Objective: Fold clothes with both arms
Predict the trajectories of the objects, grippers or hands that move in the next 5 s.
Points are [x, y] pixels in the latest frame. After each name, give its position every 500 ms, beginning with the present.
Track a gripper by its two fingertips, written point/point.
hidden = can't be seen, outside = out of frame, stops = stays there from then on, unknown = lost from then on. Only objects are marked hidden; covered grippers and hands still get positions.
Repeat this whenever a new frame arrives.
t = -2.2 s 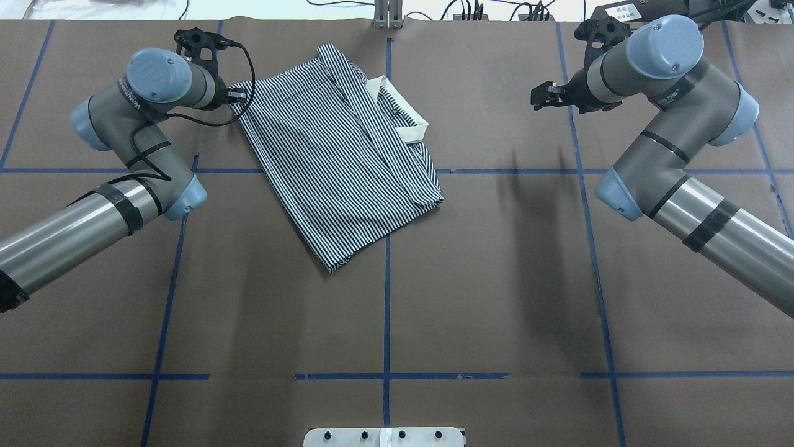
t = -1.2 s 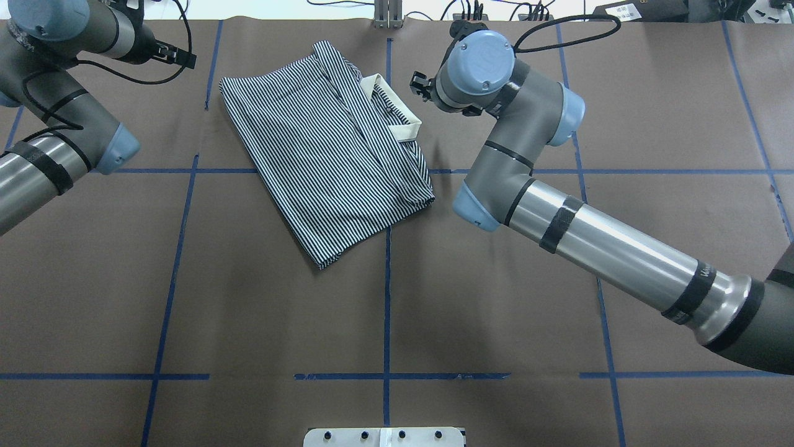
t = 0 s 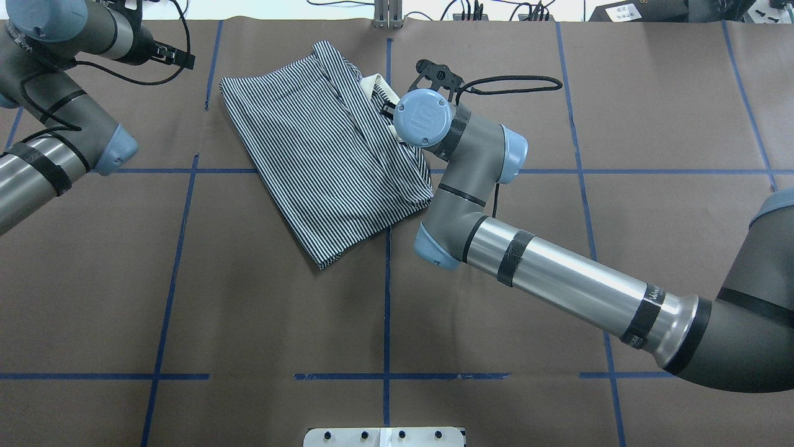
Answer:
striped shirt: [326, 149] [326, 148] [325, 148] [351, 161] [376, 173] [384, 179] stops
robot's right gripper: [404, 121]/[423, 131] [405, 125]/[424, 134] [406, 126]/[408, 127] [424, 133]/[427, 135] [460, 173]/[463, 175] [472, 194]/[479, 197] [466, 186]/[499, 195] [445, 201]/[491, 205] [425, 242]/[470, 230] [428, 257]/[449, 248] [431, 269]/[446, 261]

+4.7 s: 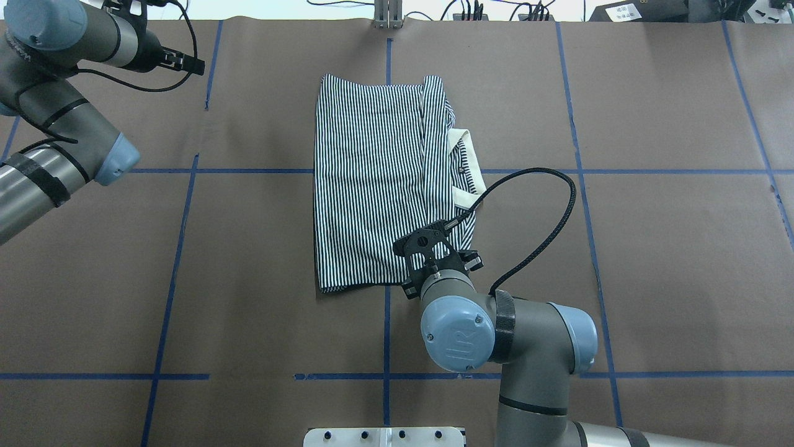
robot's right gripper: [430, 264]/[445, 256] [430, 273]/[445, 265] [433, 273]/[446, 265] [441, 254]/[442, 254] [483, 256]/[484, 255] [498, 265]/[499, 265] [485, 264]/[493, 262] [449, 225]/[487, 222] [428, 192]/[469, 185] [431, 193]/[455, 188] [433, 193]/[455, 189]

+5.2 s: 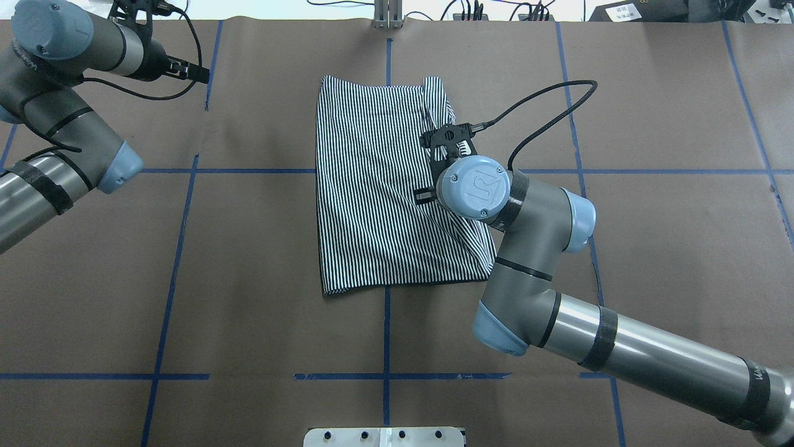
robot's left gripper: [167, 68]/[207, 78] [169, 70]/[209, 81] [170, 71]/[210, 82] [170, 71]/[210, 82] [175, 67]/[215, 79] [181, 60]/[221, 72] stops
robot's right gripper: [437, 192]/[452, 189] [453, 185]/[453, 185] [482, 192]/[482, 192] [484, 194]/[498, 191] [455, 158]/[498, 151] [442, 150]/[484, 142] [456, 162]/[497, 151] [473, 156]/[513, 143] [507, 141]/[547, 127] [462, 113]/[504, 103] [434, 119]/[476, 112]

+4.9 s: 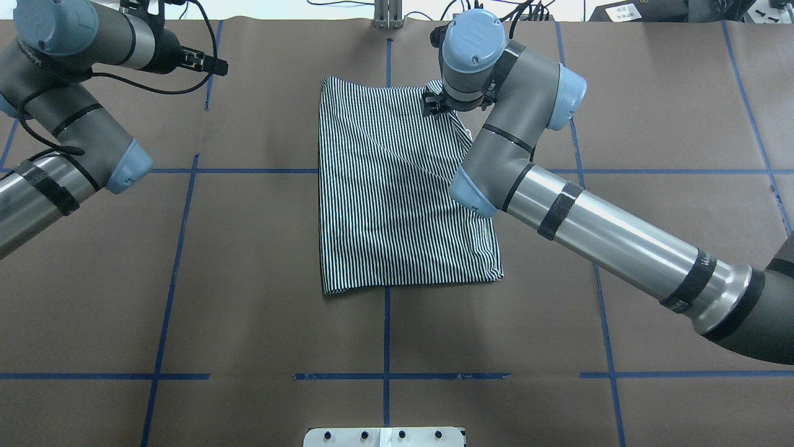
robot's left gripper: [186, 57]/[226, 69] [188, 58]/[228, 70] [190, 59]/[229, 71] [193, 63]/[232, 75] [195, 65]/[234, 76] [194, 71]/[233, 82] [194, 71]/[233, 82] [195, 70]/[234, 81] [197, 72]/[237, 82] [218, 81]/[258, 87] [256, 147]/[297, 147]
robot's right gripper: [437, 116]/[479, 108] [439, 128]/[480, 120] [455, 130]/[495, 120] [492, 120]/[532, 108] [491, 106]/[532, 95] [437, 104]/[478, 96] [438, 106]/[477, 99] [450, 105]/[489, 95] [484, 86]/[523, 74] [479, 81]/[521, 72] [471, 120]/[515, 118]

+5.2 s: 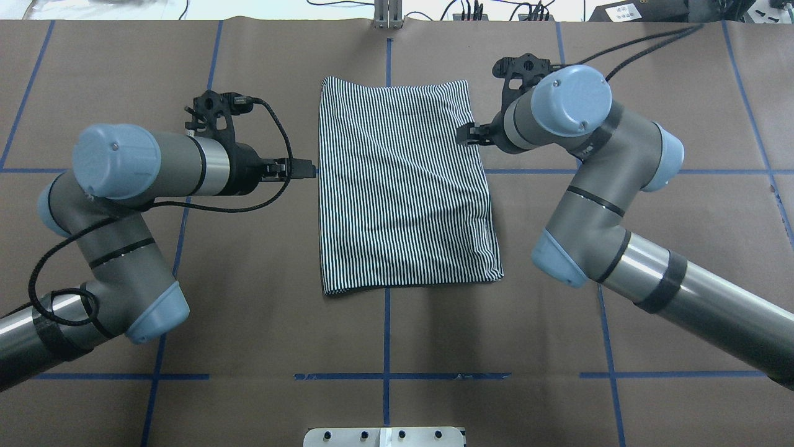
robot's left gripper: [272, 173]/[313, 171] [307, 243]/[347, 234] [325, 277]/[349, 269] [322, 281]/[346, 273] [322, 285]/[346, 277] [324, 289]/[347, 281] [324, 289]/[346, 282] [337, 286]/[337, 285] stops
robot's right gripper: [466, 144]/[510, 146] [460, 207]/[505, 220] [471, 225]/[512, 241] [472, 226]/[513, 242] [473, 226]/[514, 242] [473, 226]/[514, 241] [472, 226]/[513, 241] [472, 227]/[513, 242] [450, 227]/[492, 248] [447, 233]/[482, 257] [444, 240]/[475, 262]

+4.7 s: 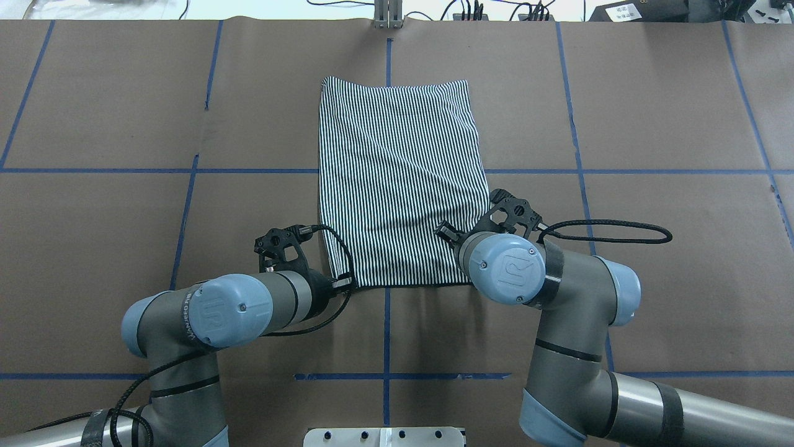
robot's right gripper: [449, 236]/[481, 259] [439, 244]/[470, 266] [437, 247]/[468, 269] [435, 248]/[468, 269] [439, 249]/[473, 269] [439, 249]/[472, 268] [438, 249]/[468, 267] [441, 252]/[463, 264] [449, 257]/[452, 258] [446, 255]/[448, 256] [435, 257]/[437, 259]

